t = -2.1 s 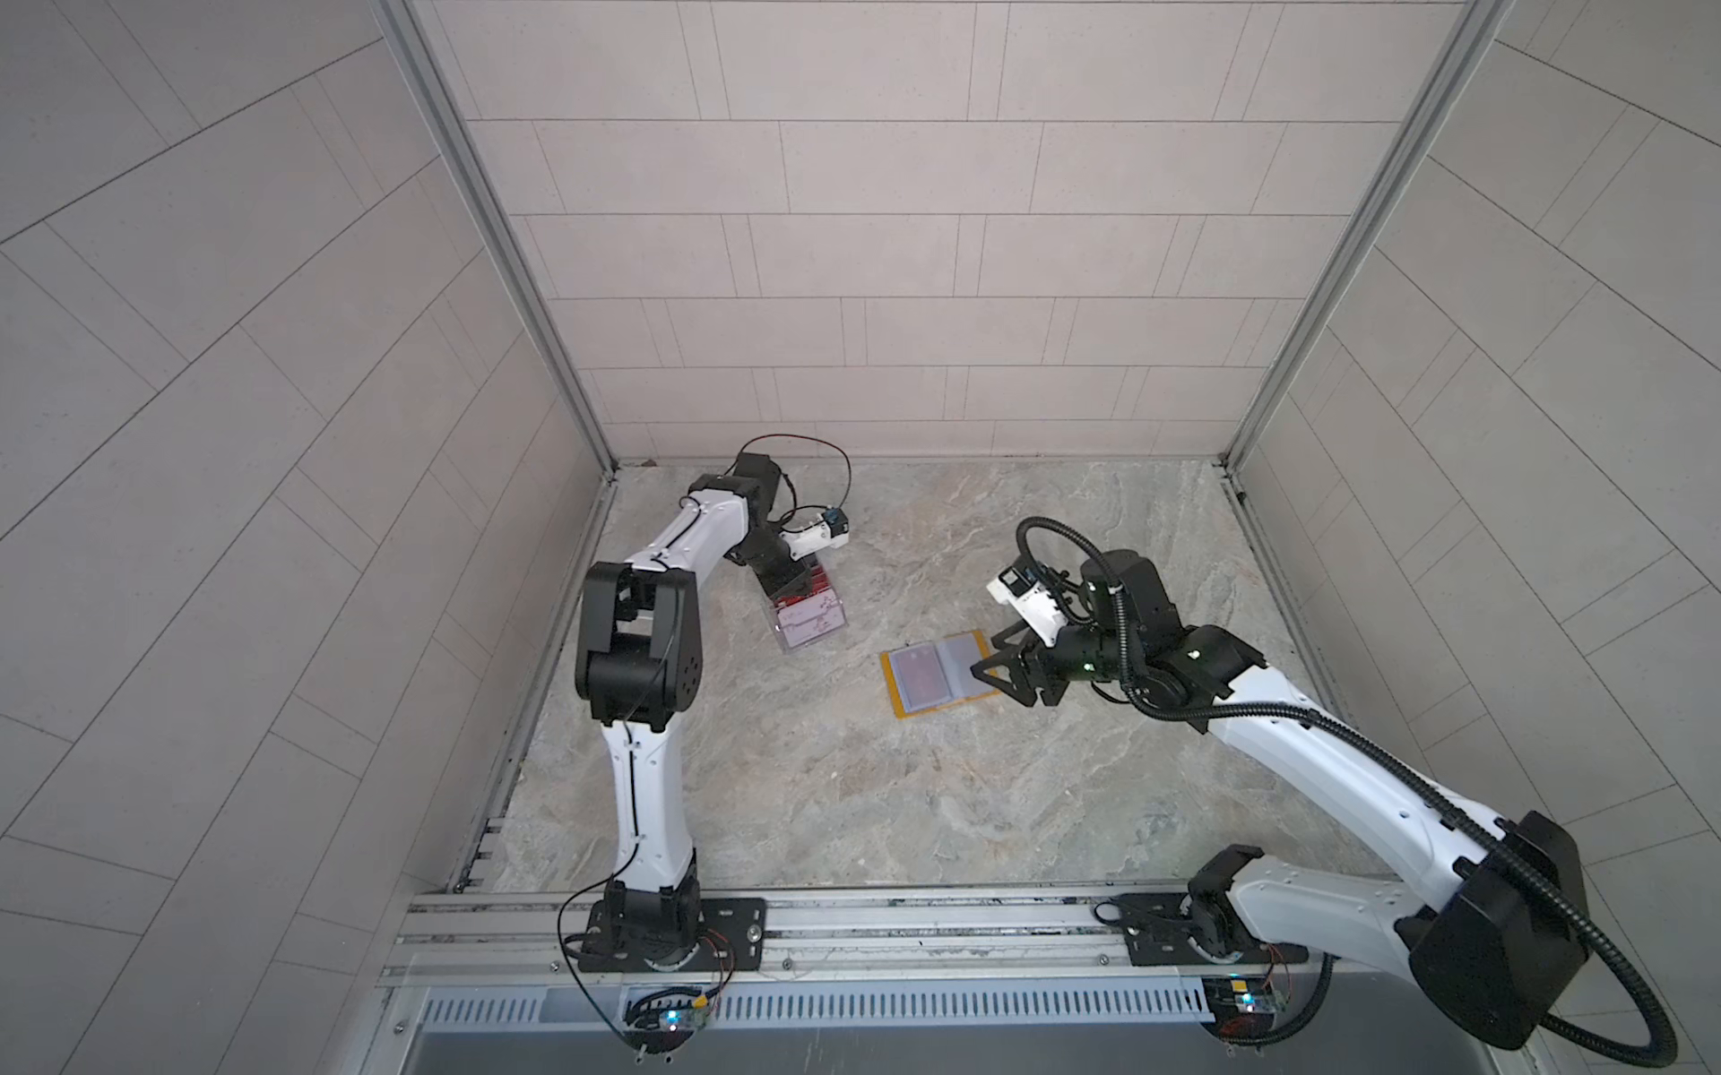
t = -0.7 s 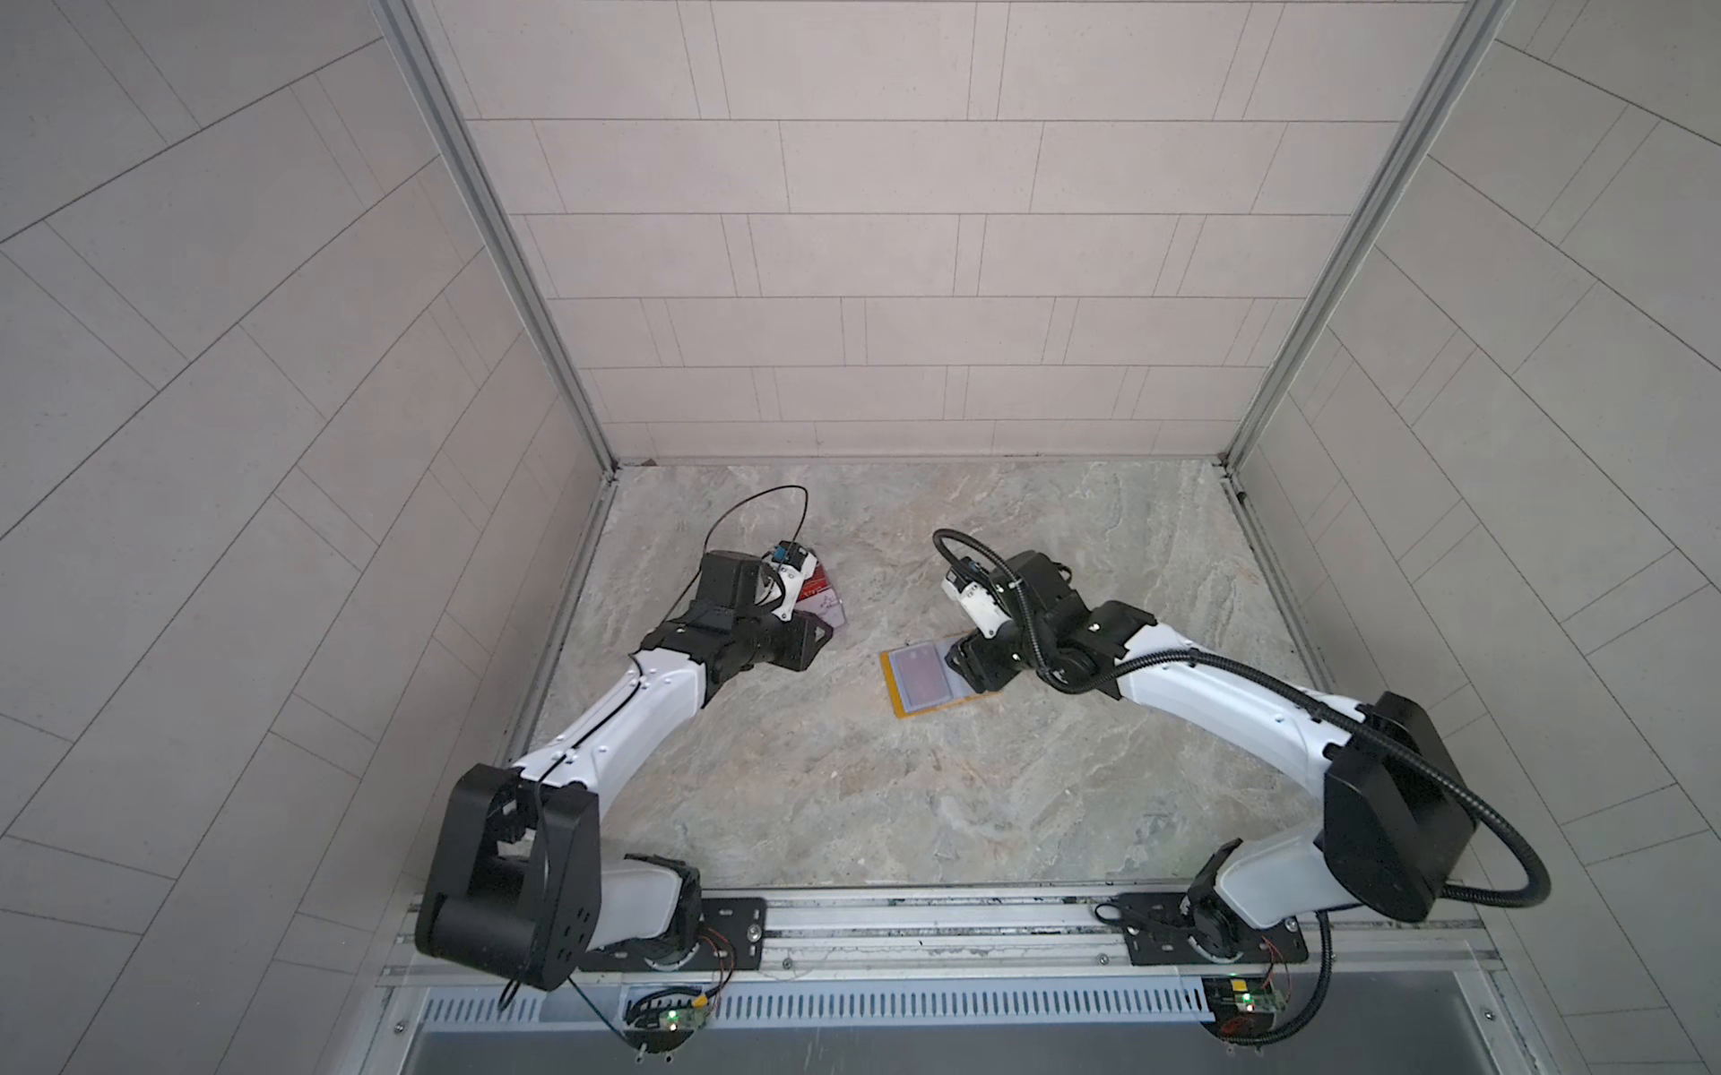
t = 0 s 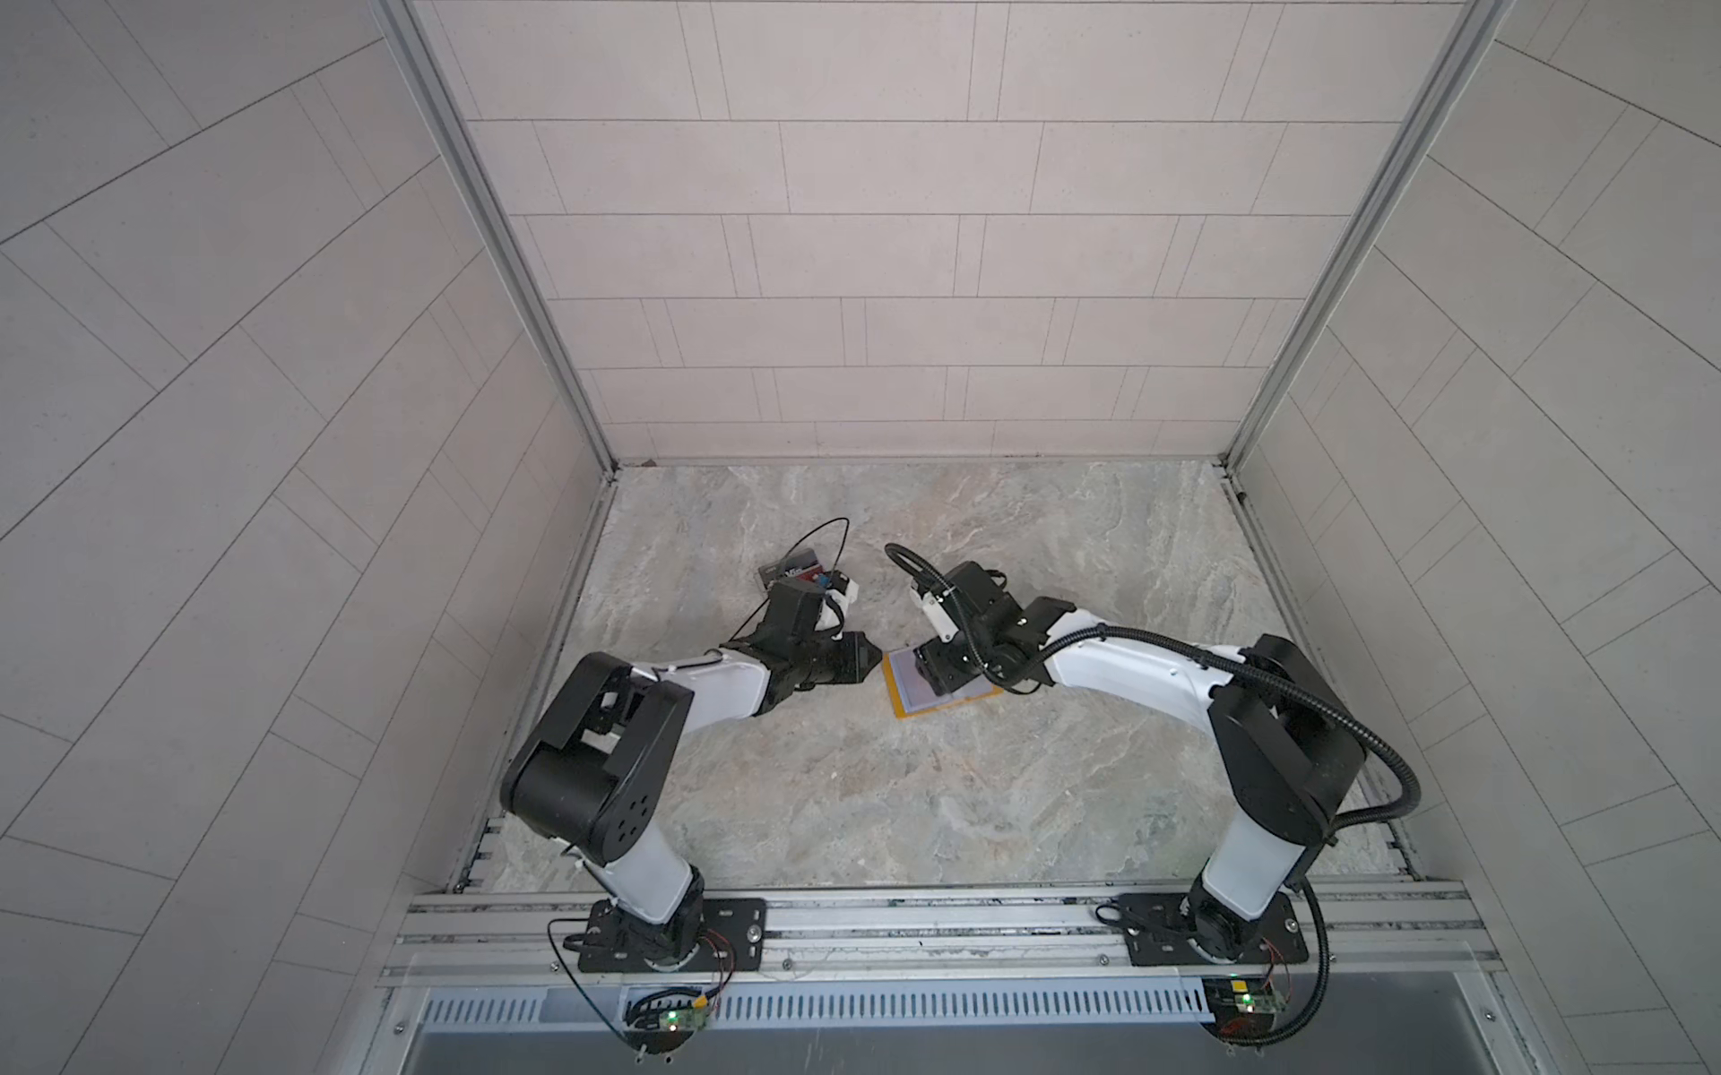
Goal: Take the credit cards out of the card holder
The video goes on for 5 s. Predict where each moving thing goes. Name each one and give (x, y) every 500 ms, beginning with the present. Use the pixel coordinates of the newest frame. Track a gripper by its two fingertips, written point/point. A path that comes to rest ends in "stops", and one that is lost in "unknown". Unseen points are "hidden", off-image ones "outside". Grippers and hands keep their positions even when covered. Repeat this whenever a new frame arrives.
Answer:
left gripper: (879, 664)/(882, 650) (888, 672)/(890, 659) (890, 677)/(893, 664) (890, 677)/(893, 664) (890, 680)/(893, 666) (890, 680)/(893, 666) (890, 680)/(893, 666) (890, 677)/(893, 666) (893, 675)/(895, 664) (898, 672)/(901, 661) (912, 685)/(914, 675)
right gripper: (917, 666)/(920, 648) (908, 678)/(905, 662) (904, 683)/(898, 666) (906, 680)/(901, 664) (914, 675)/(909, 656) (930, 675)/(922, 653) (952, 669)/(941, 645) (968, 650)/(957, 623) (938, 656)/(936, 632) (933, 680)/(933, 653) (940, 707)/(947, 680)

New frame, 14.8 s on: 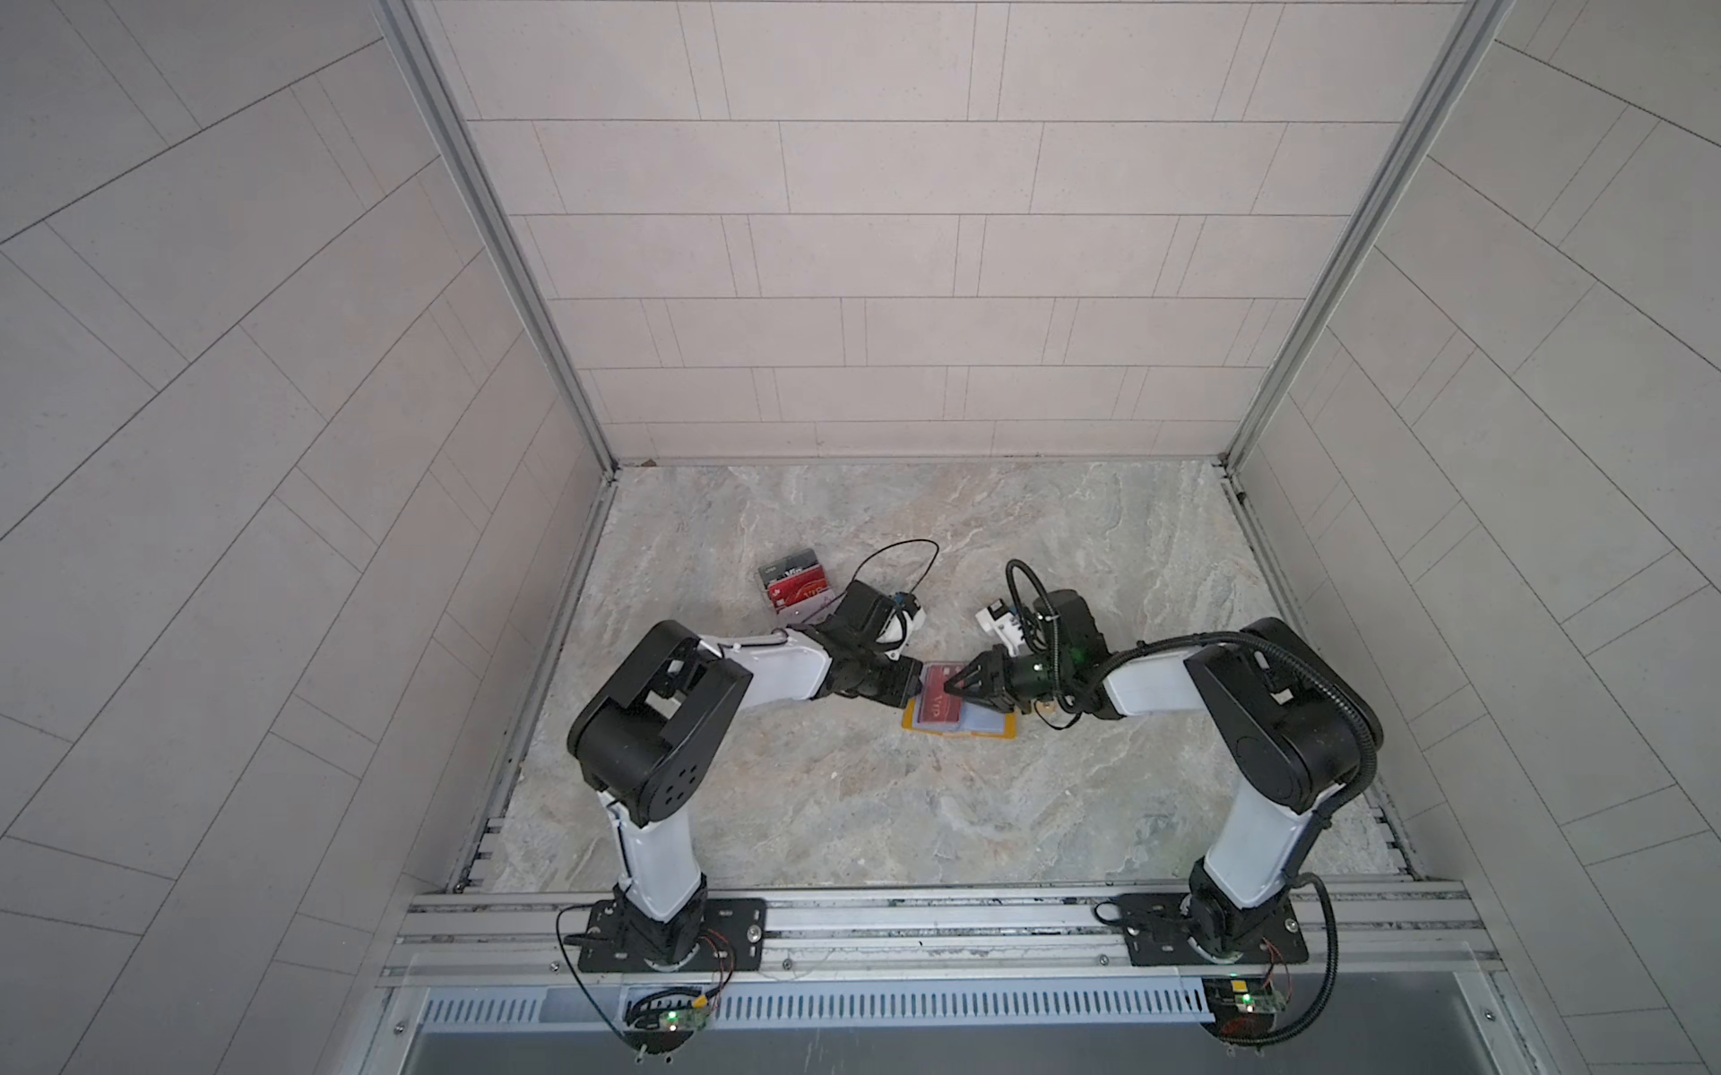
red credit card: (938, 693) (941, 691) (943, 695) (944, 698) (943, 696) (942, 695) (941, 693) (943, 692) (955, 686) (966, 690) (981, 688)

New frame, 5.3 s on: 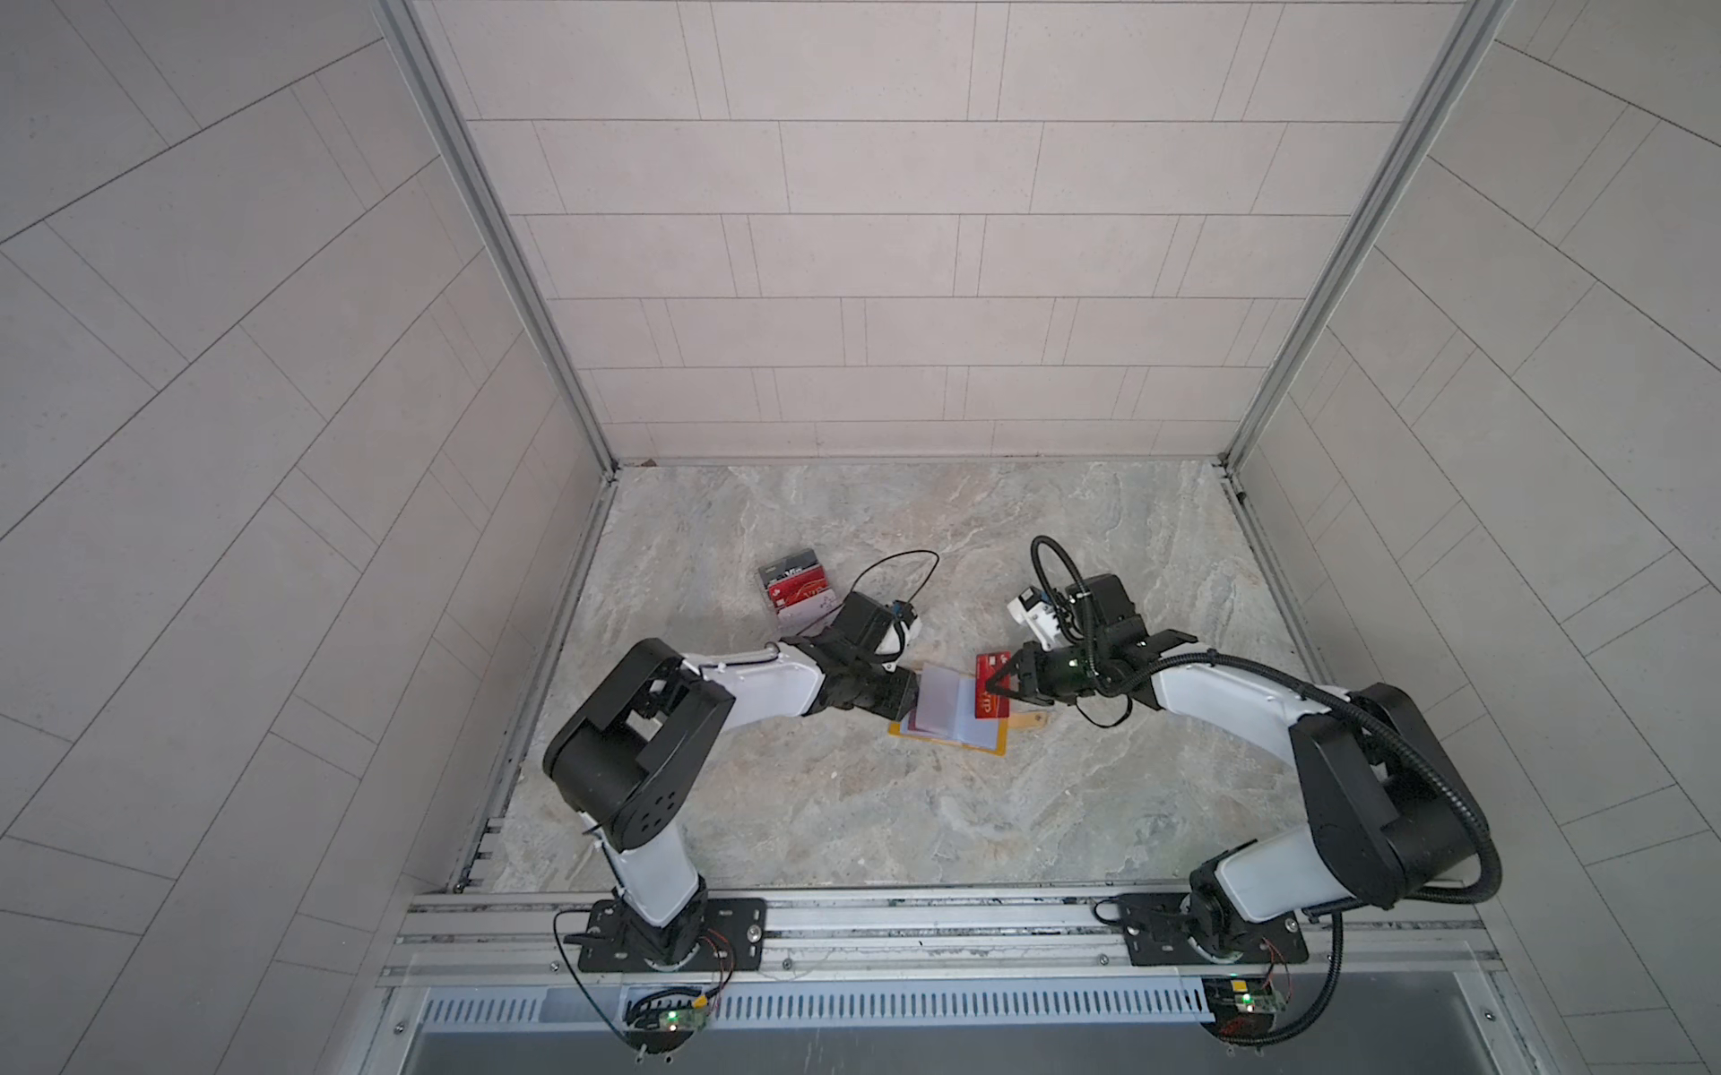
red credit card: (992, 685) (977, 688) (957, 700) (933, 724) (925, 715) (925, 696) (934, 638) (941, 591) (940, 578) (936, 586) (931, 605)
left gripper: (912, 709)/(914, 699) (907, 688)/(914, 675) (905, 680)/(915, 667) (912, 704)/(918, 694) (922, 708)/(922, 697) (920, 690)/(920, 680) (923, 636)/(922, 628) (927, 593)/(923, 585) (925, 579)/(920, 571) (920, 583)/(914, 574) (908, 593)/(902, 585)
right gripper: (987, 688)/(992, 680) (970, 693)/(975, 685) (949, 705)/(955, 697) (925, 730)/(930, 721) (920, 726)/(927, 711) (929, 726)/(944, 695) (937, 681)/(962, 652) (942, 631)/(964, 615) (949, 606)/(961, 597) (950, 606)/(958, 598) (944, 622)/(953, 613)

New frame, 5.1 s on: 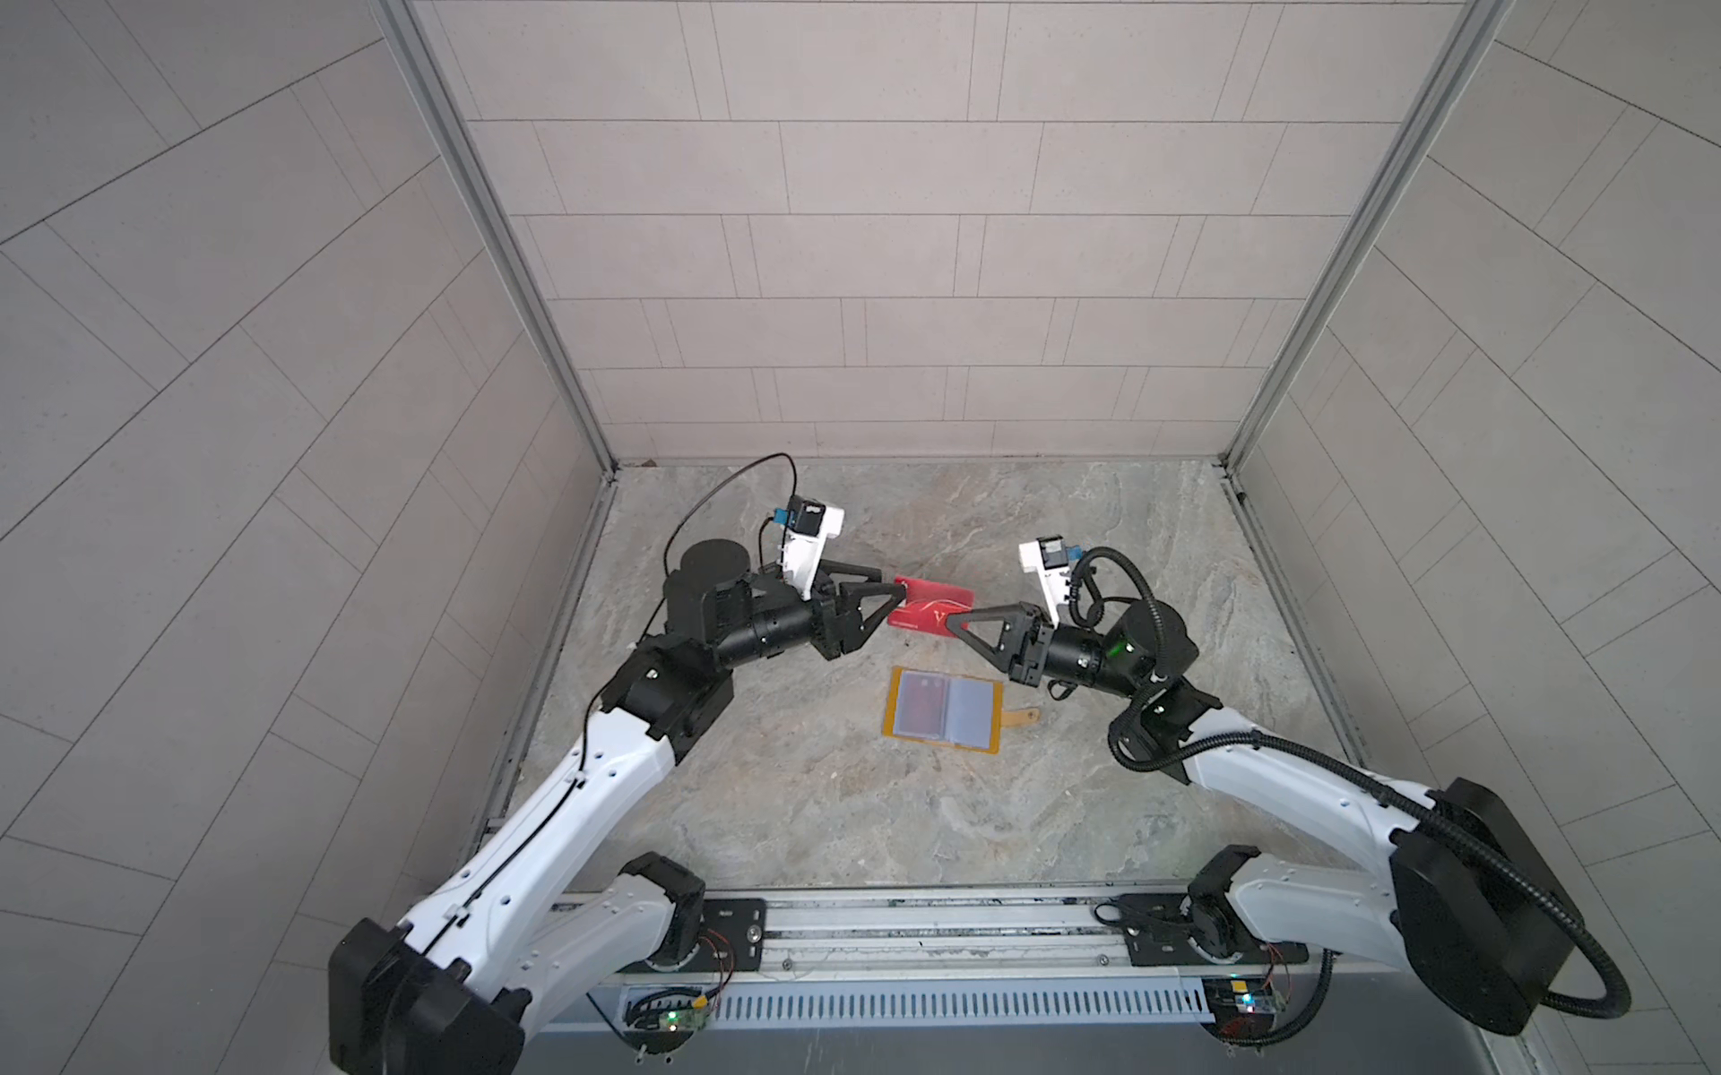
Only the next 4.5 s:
red credit card: (930, 607) (922, 684) (913, 716) (910, 720) (864, 645) (812, 594) (797, 577) stops
left gripper: (906, 594)/(901, 586) (894, 664)/(899, 654) (900, 704)/(907, 695) (904, 717)/(909, 709) (854, 642)/(859, 634) (807, 587)/(806, 579) (790, 569)/(787, 561) stops
right gripper: (944, 623)/(952, 615) (940, 693)/(947, 683) (934, 723)/(940, 714) (933, 725)/(945, 701) (957, 715)/(977, 679) (965, 710)/(989, 675) stops

